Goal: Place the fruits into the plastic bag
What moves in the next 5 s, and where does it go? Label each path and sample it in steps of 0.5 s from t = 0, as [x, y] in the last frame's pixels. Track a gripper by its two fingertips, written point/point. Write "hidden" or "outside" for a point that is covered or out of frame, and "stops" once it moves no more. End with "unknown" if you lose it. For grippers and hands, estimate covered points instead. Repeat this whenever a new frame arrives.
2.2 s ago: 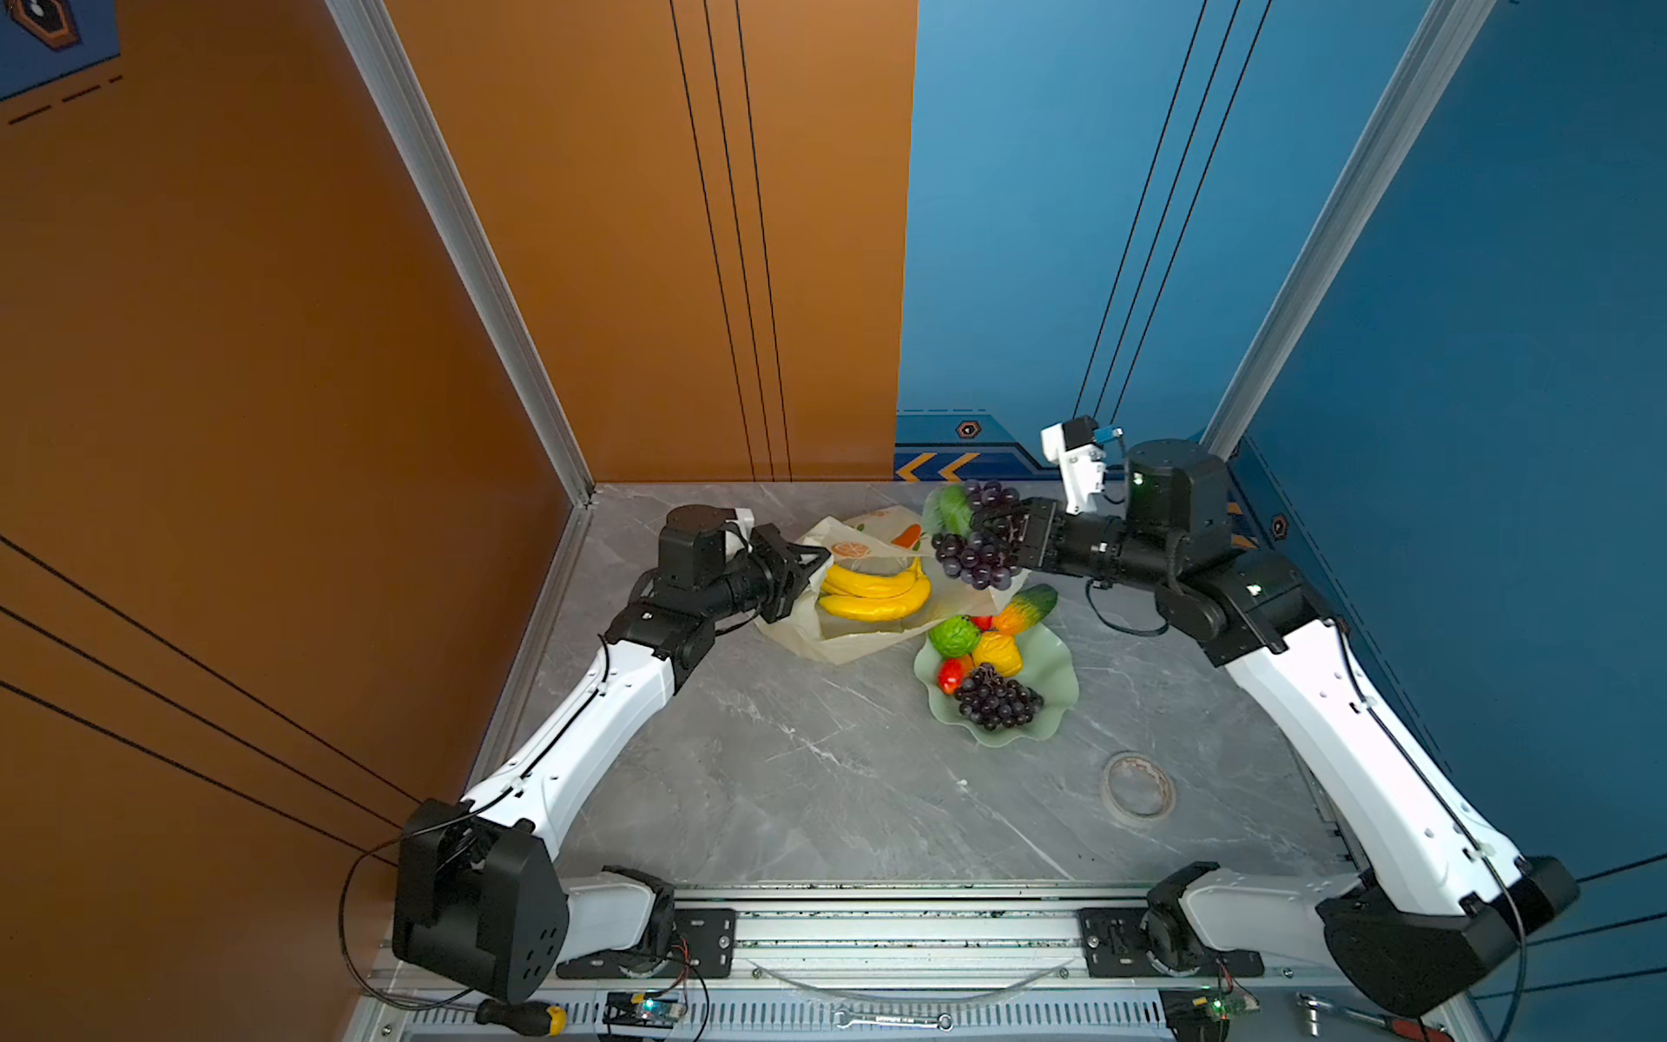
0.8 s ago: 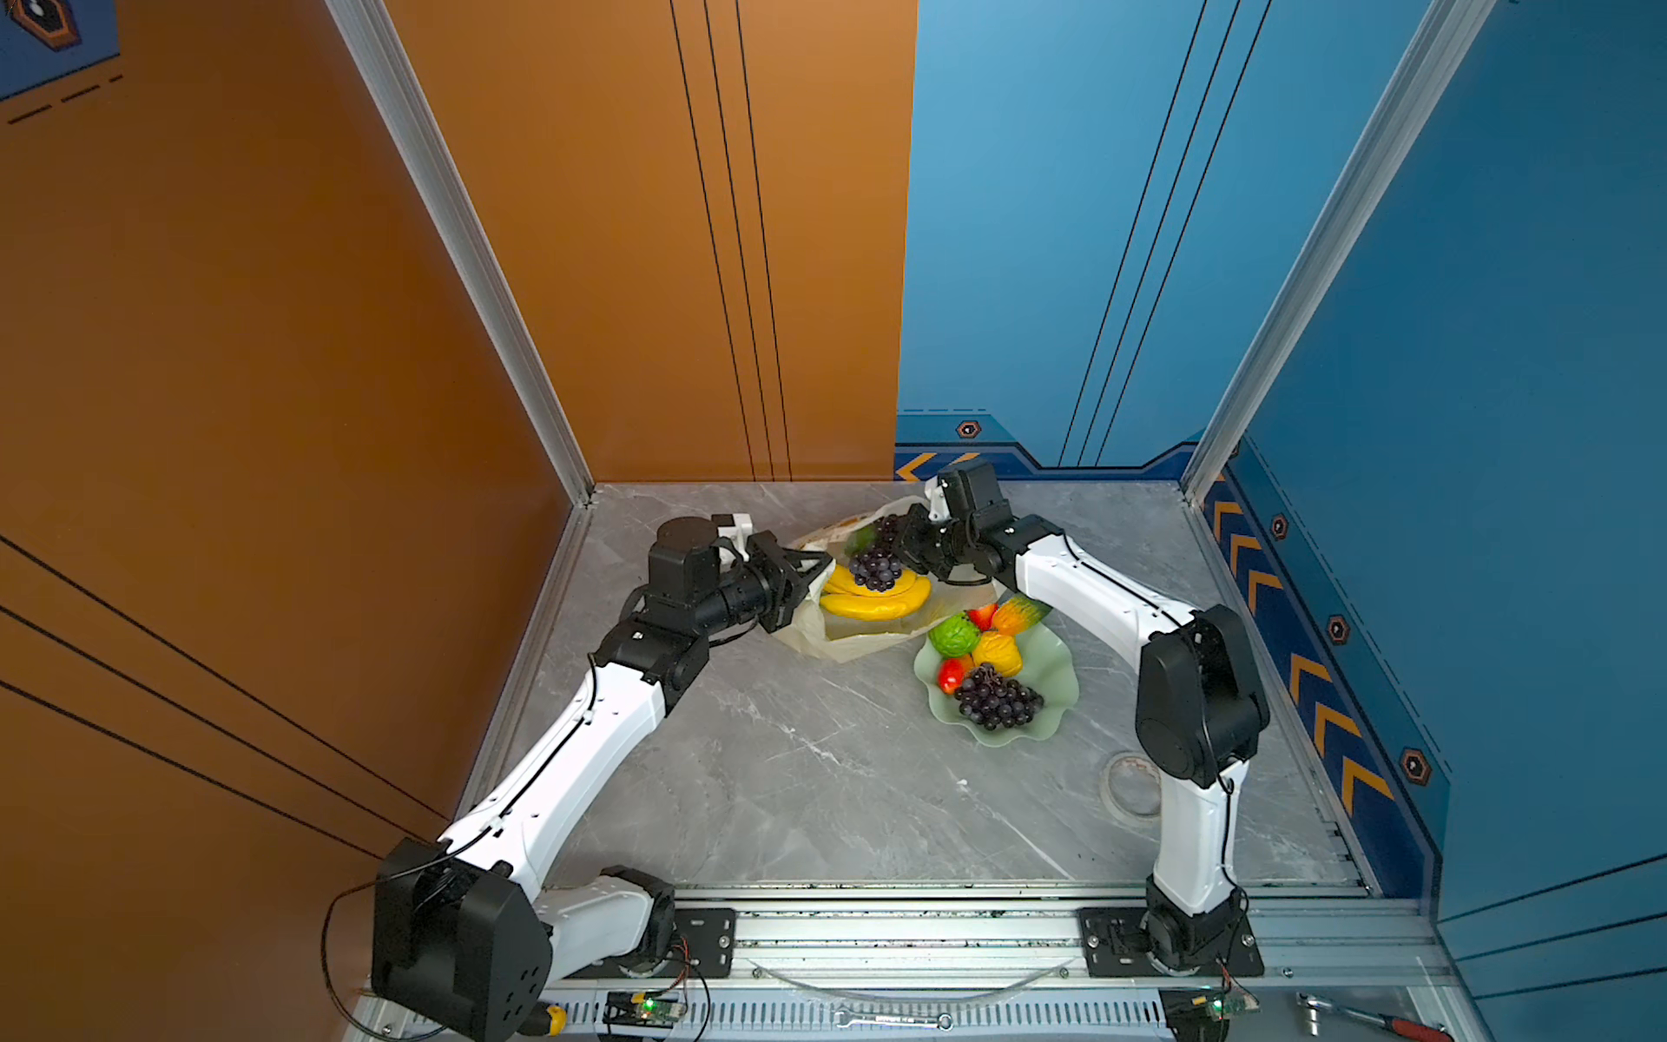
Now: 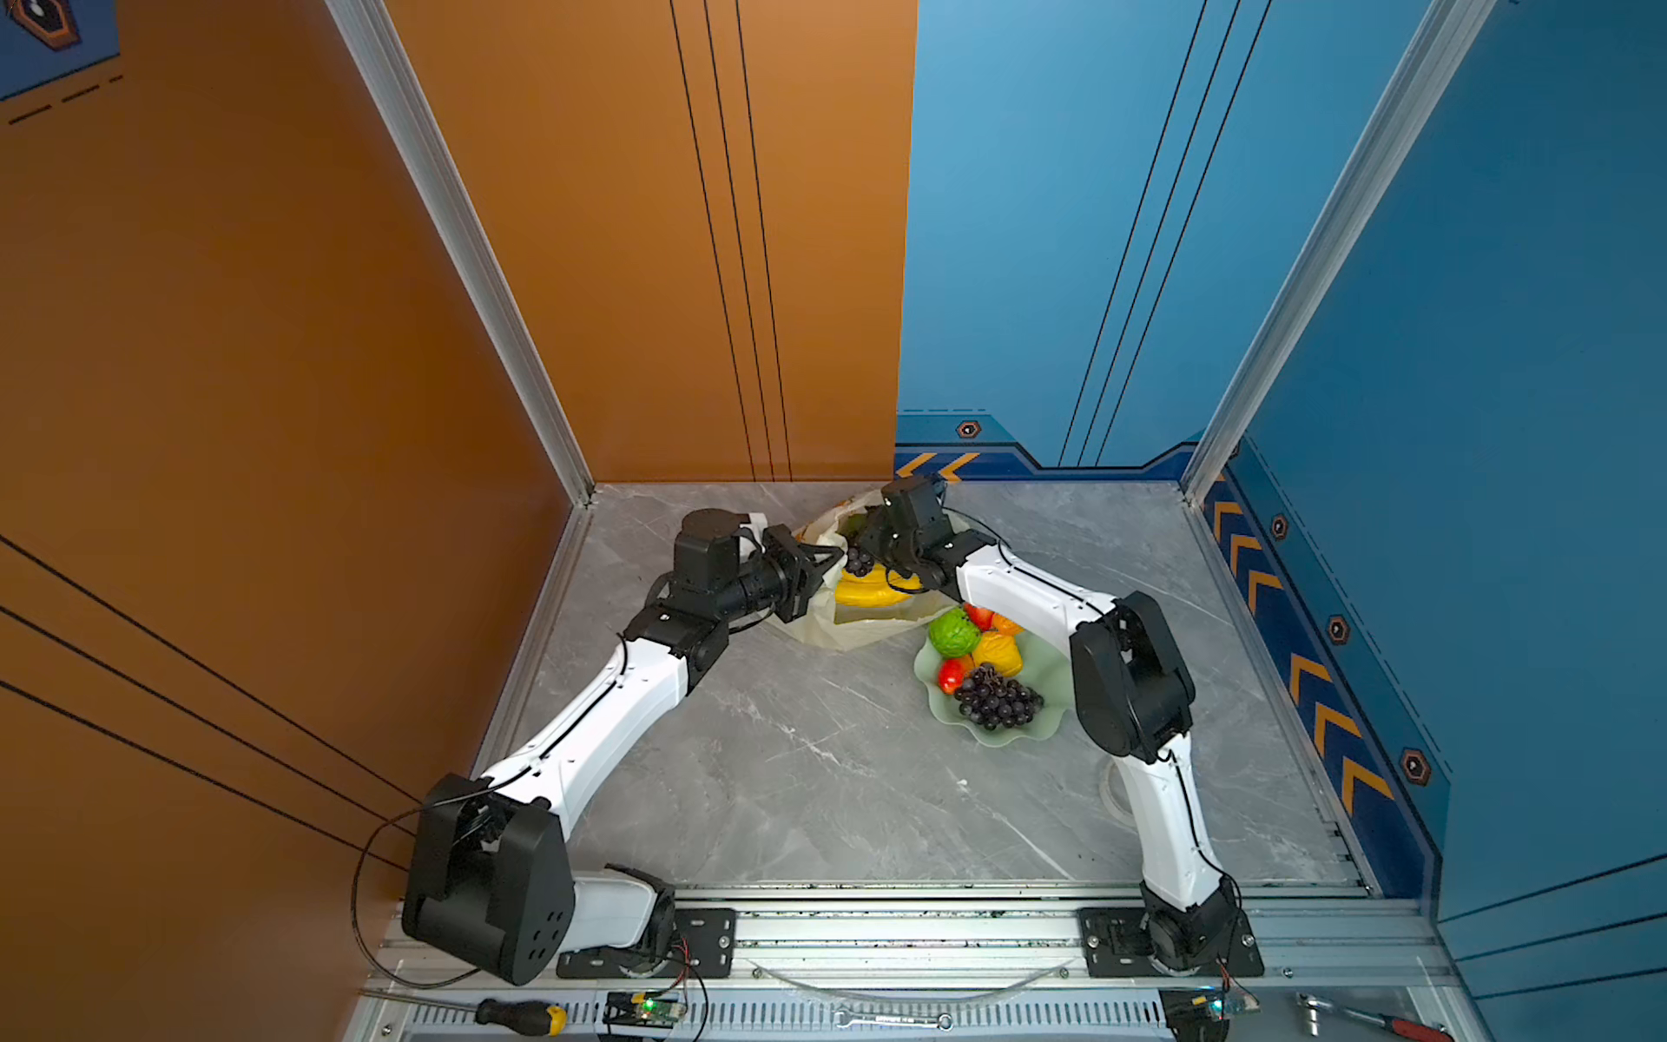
robot's left gripper: [842, 552]/[842, 552] [856, 523]/[856, 523] [864, 519]/[864, 519] [865, 515]/[865, 515] [863, 520]/[863, 520] [859, 525]/[859, 525] [856, 526]/[856, 526] [854, 531]/[854, 531] [853, 551]/[853, 551] stops
robot's right gripper: [864, 529]/[872, 535] [865, 515]/[877, 530] [868, 513]/[891, 542] [865, 505]/[891, 532] [862, 517]/[891, 541] [865, 508]/[897, 531] [874, 499]/[911, 517] [932, 566]/[985, 574] [995, 646]/[1055, 651] [981, 671]/[1038, 668] [973, 680]/[1011, 677]

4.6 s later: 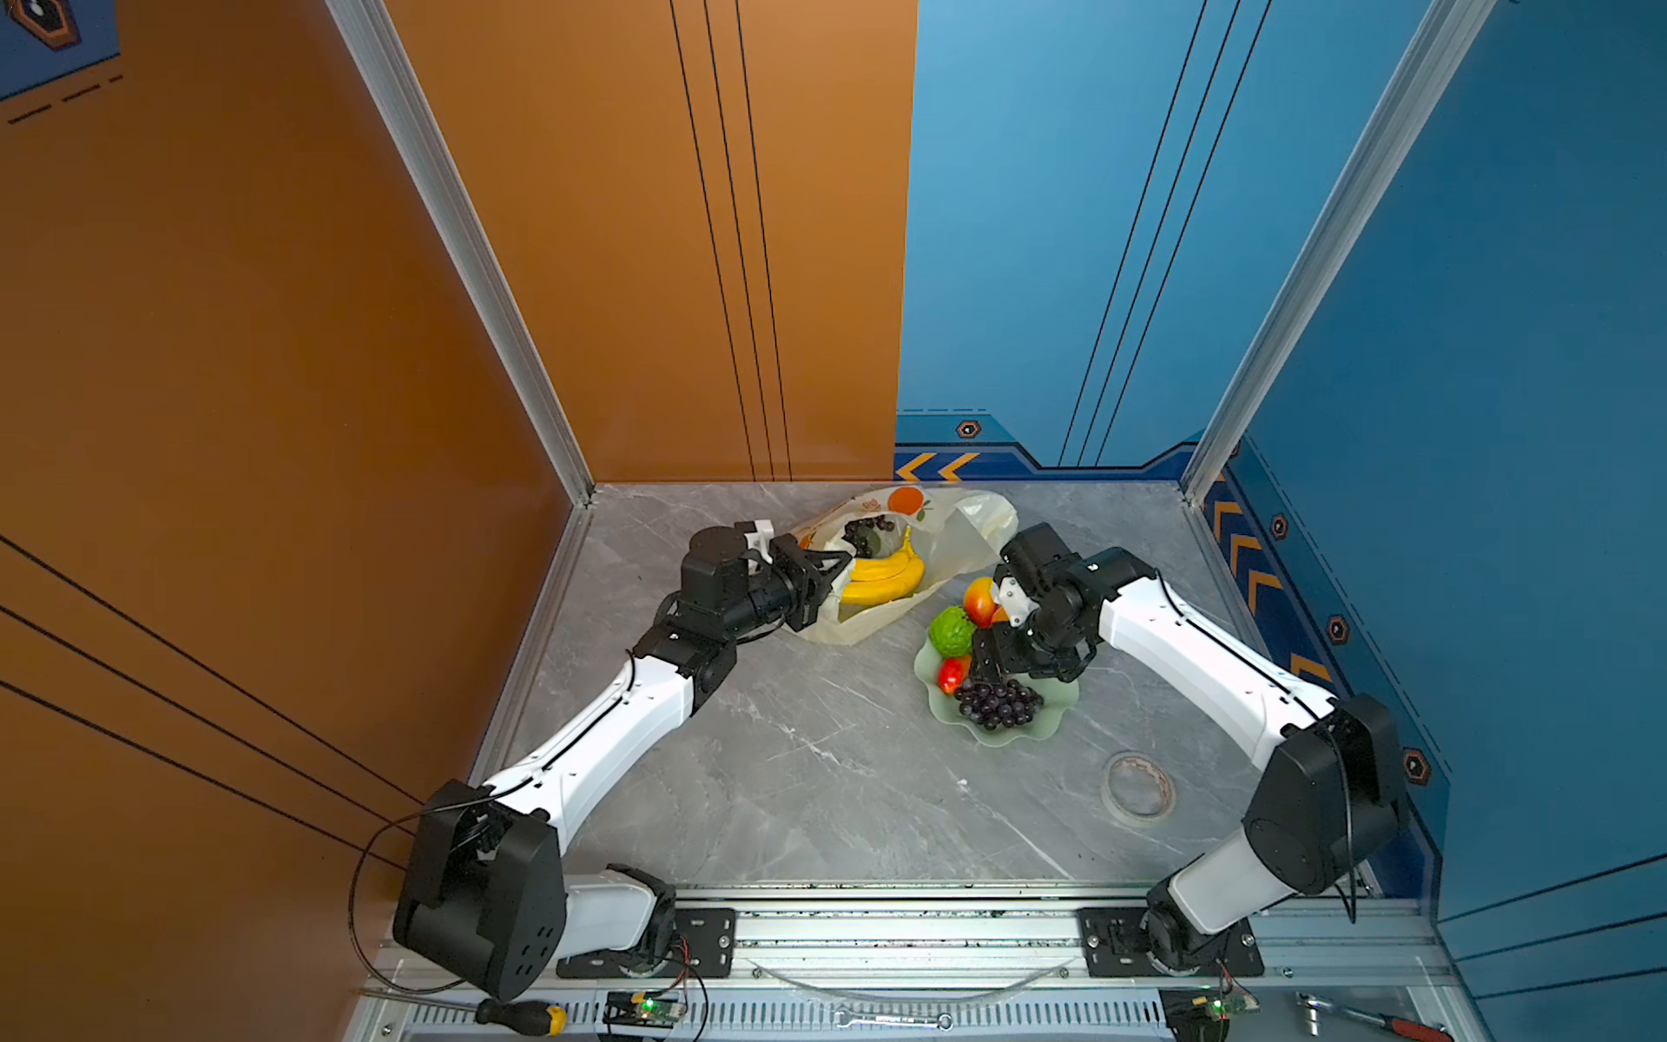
dark purple grape bunch: [998, 698] [998, 698] [998, 698] [998, 698] [998, 698] [1002, 692] [1002, 643] [1000, 585] [963, 531] [924, 517] [906, 524]
robot's right gripper: [975, 677]/[1030, 673] [974, 680]/[1009, 678] [980, 681]/[1002, 679] [981, 671]/[993, 670] [984, 673]/[992, 673] [995, 666]/[997, 666] [1019, 619]/[1021, 619] [1019, 551]/[1021, 551] [974, 486]/[976, 487] [934, 460]/[935, 460] [908, 474]/[910, 474]

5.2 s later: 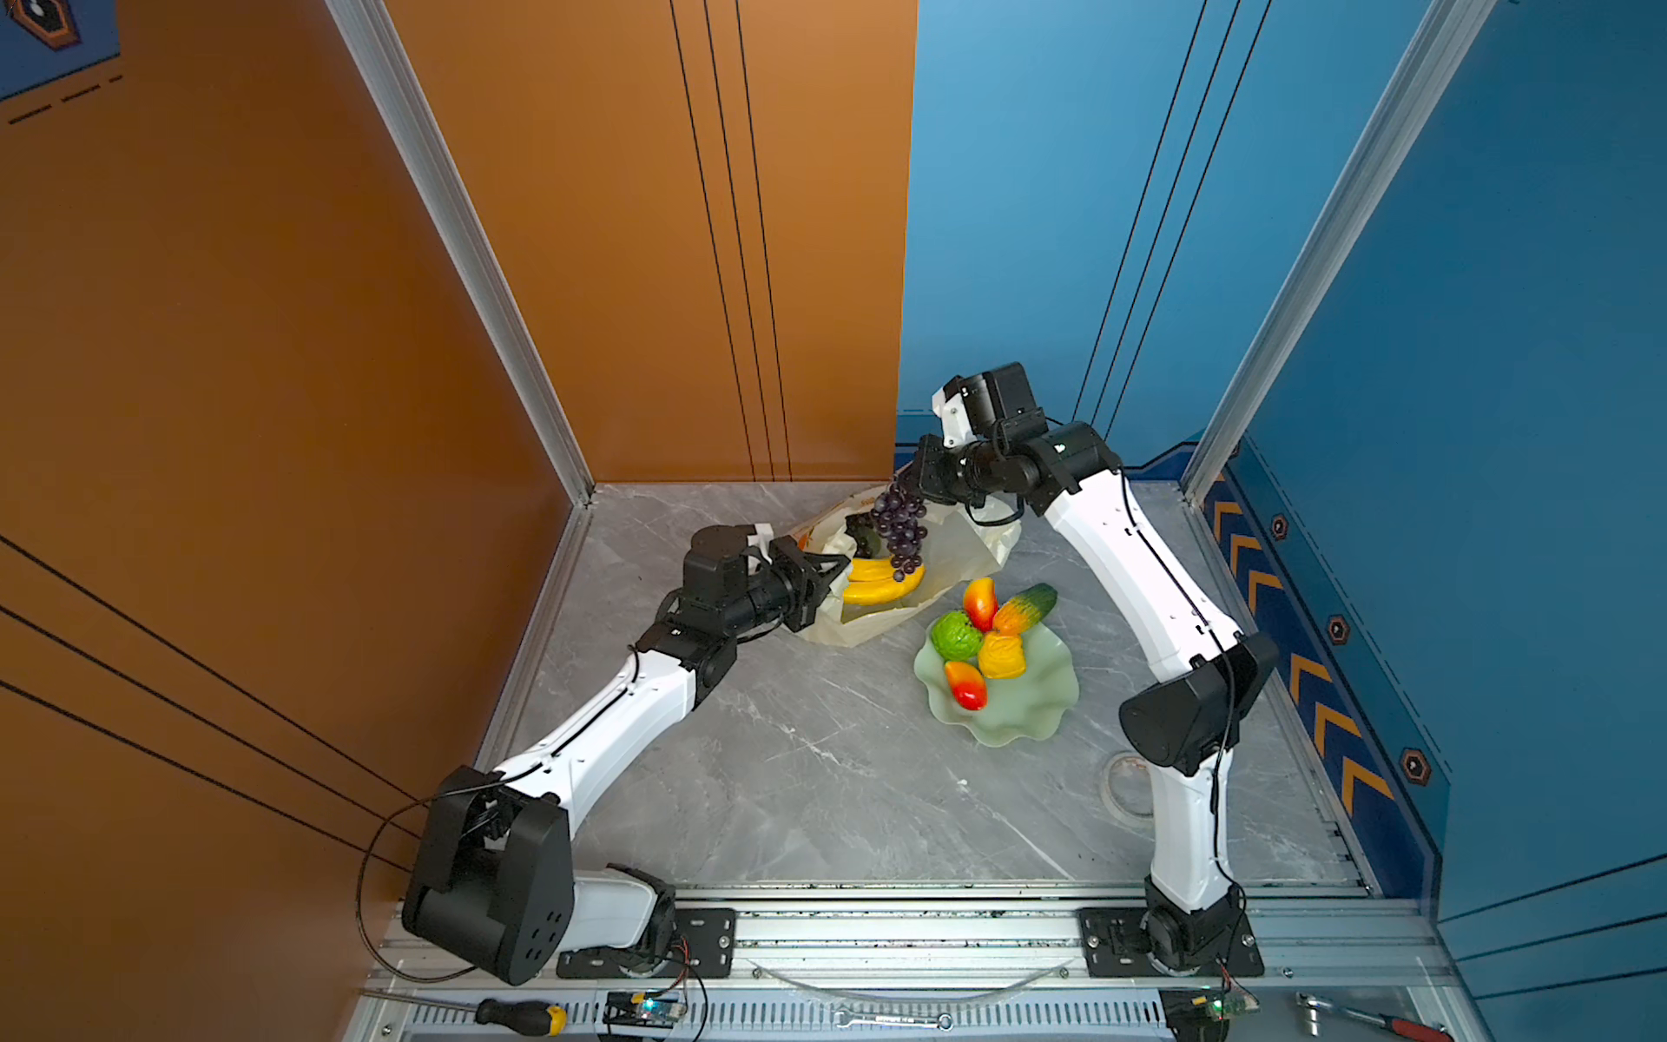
dark purple grape bunch: [901, 529] [888, 544] [891, 568] [891, 581] [875, 589] [870, 594] stops
robot's left gripper: [849, 561]/[849, 561] [845, 557]/[845, 557] [843, 556]/[843, 556] [845, 556]/[845, 556] [843, 555]/[843, 555] [834, 557]/[834, 557] [823, 559]/[823, 559] stops
robot's right gripper: [902, 480]/[904, 480] [890, 501]/[892, 502] [893, 538]/[895, 539] [889, 550]/[890, 550] [861, 560]/[863, 561] [850, 573]/[851, 573] [848, 579]/[851, 580] [835, 575]/[863, 585] [846, 564]/[881, 575] [908, 493]/[947, 502] [945, 437]/[990, 447]

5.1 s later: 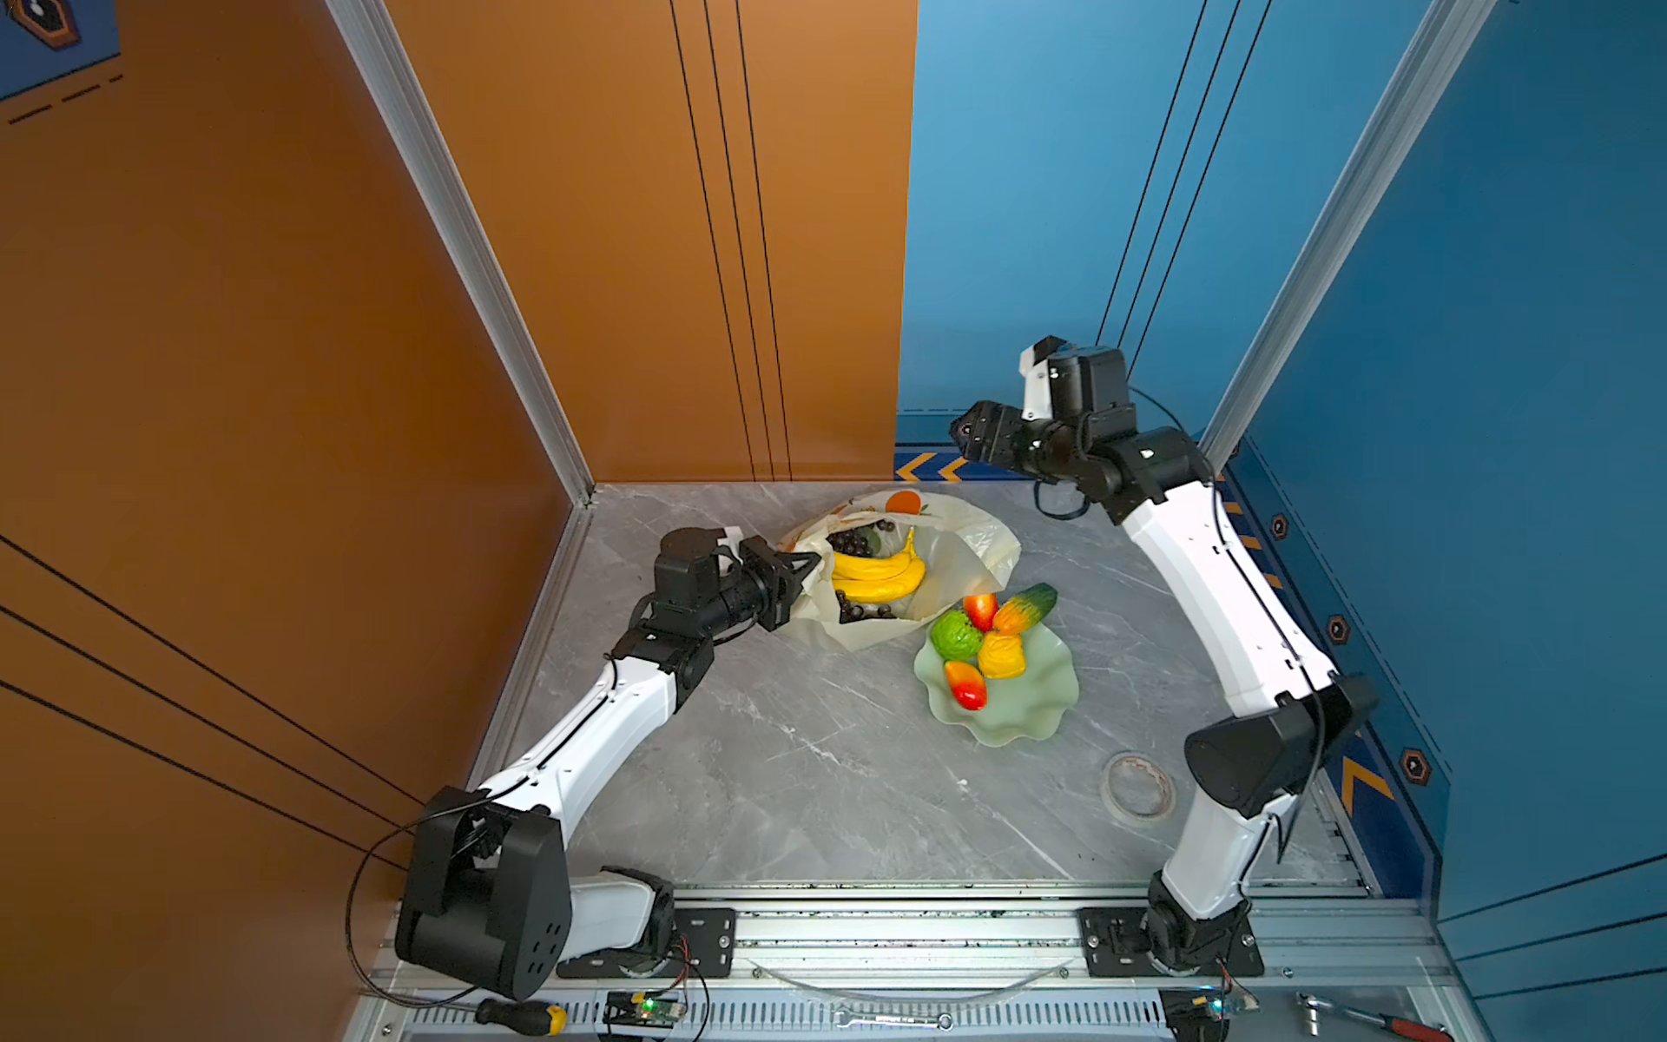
green and orange papaya: [1024, 610] [1024, 610] [1024, 610] [1024, 610] [1024, 610] [1025, 610] [1026, 610] [1032, 605] [1044, 586] [1066, 540] [973, 580]
robot's right gripper: [956, 429]/[1007, 443] [1101, 488]/[1151, 538] [1090, 563]/[1112, 631] [1050, 572]/[1069, 632] [1019, 575]/[1040, 628] [1009, 585]/[1031, 632] [1008, 599]/[1026, 634] [1011, 602]/[1027, 631] [1031, 577]/[1051, 603] [1046, 541]/[1077, 549] [963, 590]/[984, 561]

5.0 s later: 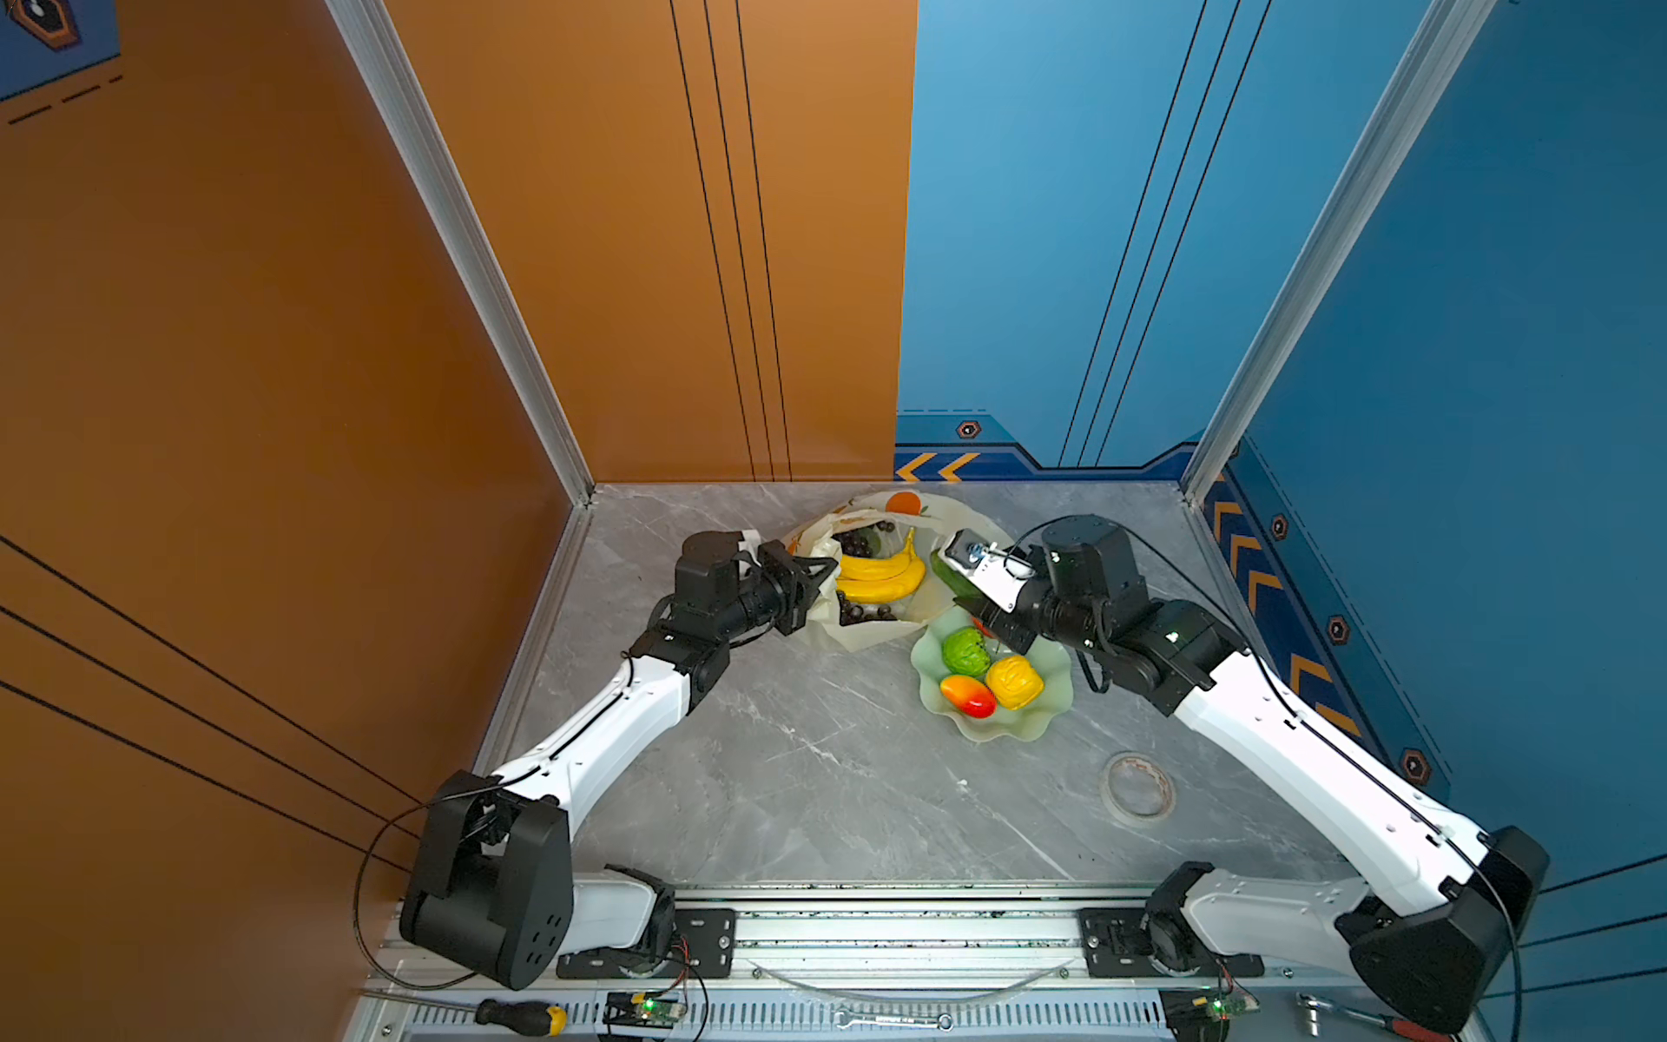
green and orange papaya: [966, 584] hidden hidden hidden hidden hidden hidden hidden [893, 524] stops
robot's right gripper: [960, 595]/[979, 564] [901, 605]/[906, 571] [895, 590]/[899, 559] [889, 577]/[895, 548] [886, 562]/[894, 533] [881, 550]/[901, 498] [882, 546]/[906, 494] [885, 531]/[920, 479] [900, 512]/[958, 478] [1059, 481]/[1125, 497] [1058, 618]/[1121, 632]

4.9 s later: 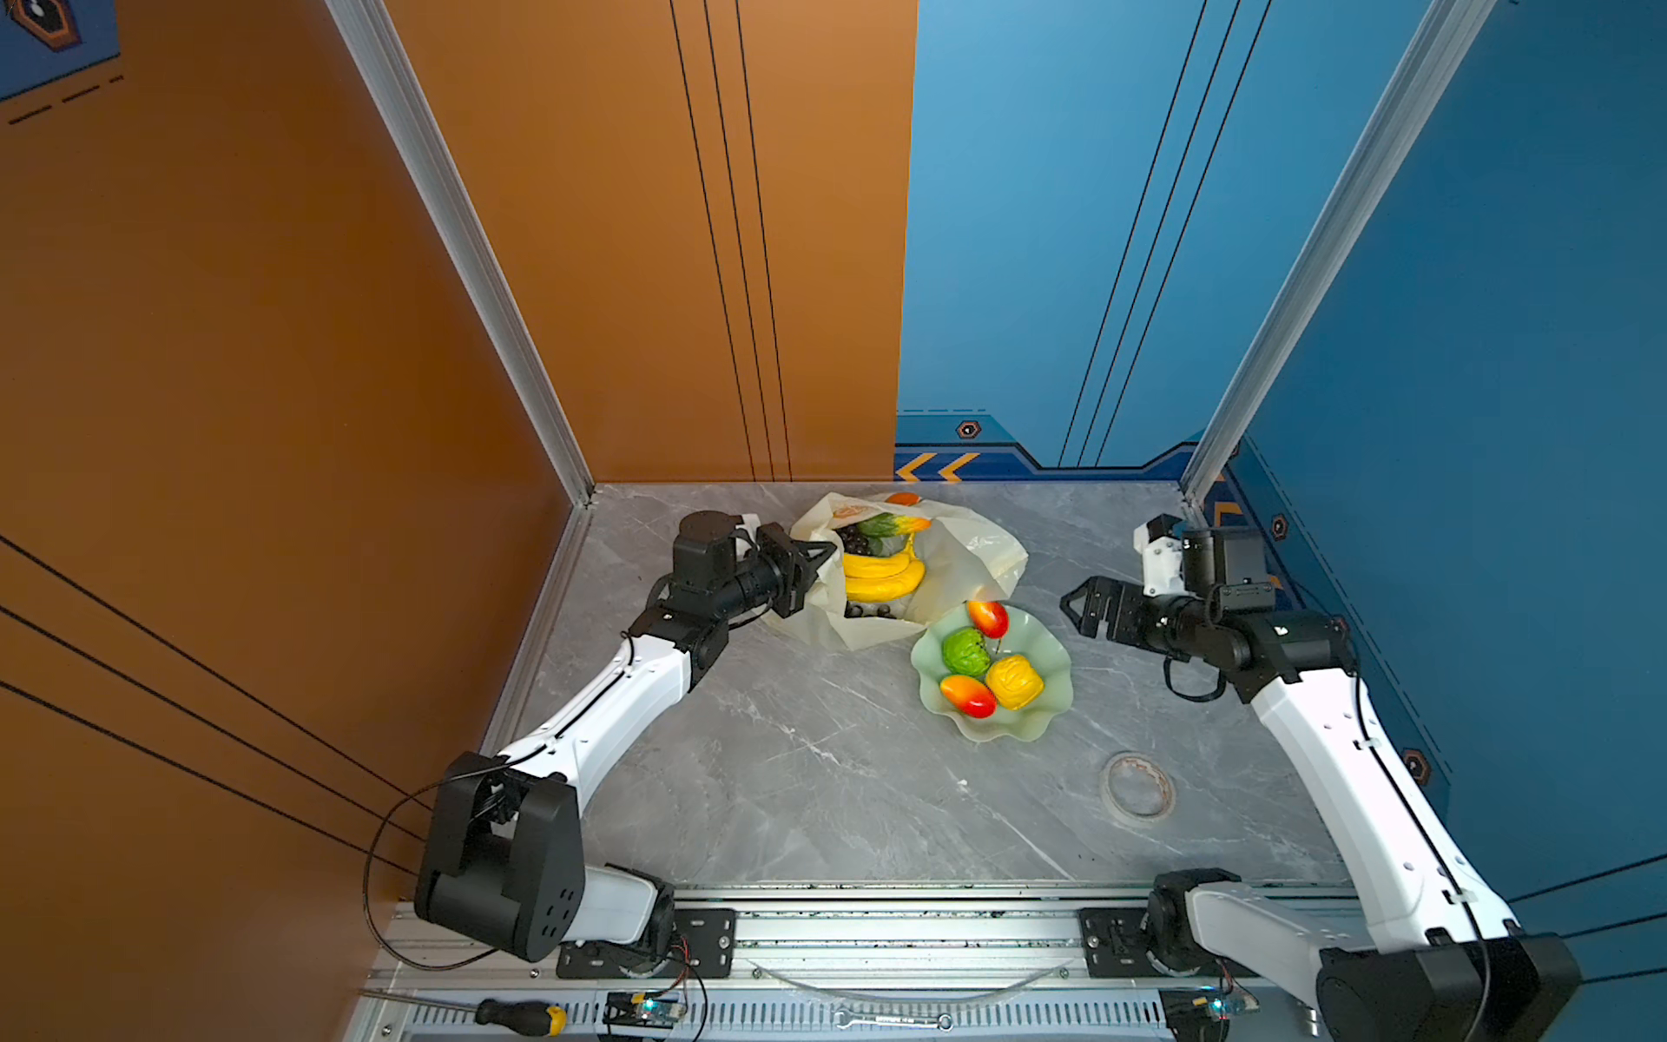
red and yellow mango: [987, 617] [987, 617] [987, 617] [987, 617] [987, 617] [987, 617] [988, 618] [990, 621] [998, 622] [1025, 621] [1041, 618]
robot's right gripper: [1066, 603]/[1128, 618] [1029, 642]/[1087, 647] [1000, 636]/[1056, 629] [978, 625]/[1028, 612] [976, 618]/[1019, 604] [967, 614]/[1006, 601] [970, 615]/[1005, 602] [970, 617]/[999, 605] [975, 614]/[1000, 604] [1001, 594]/[1028, 587] [1047, 605]/[1074, 611]

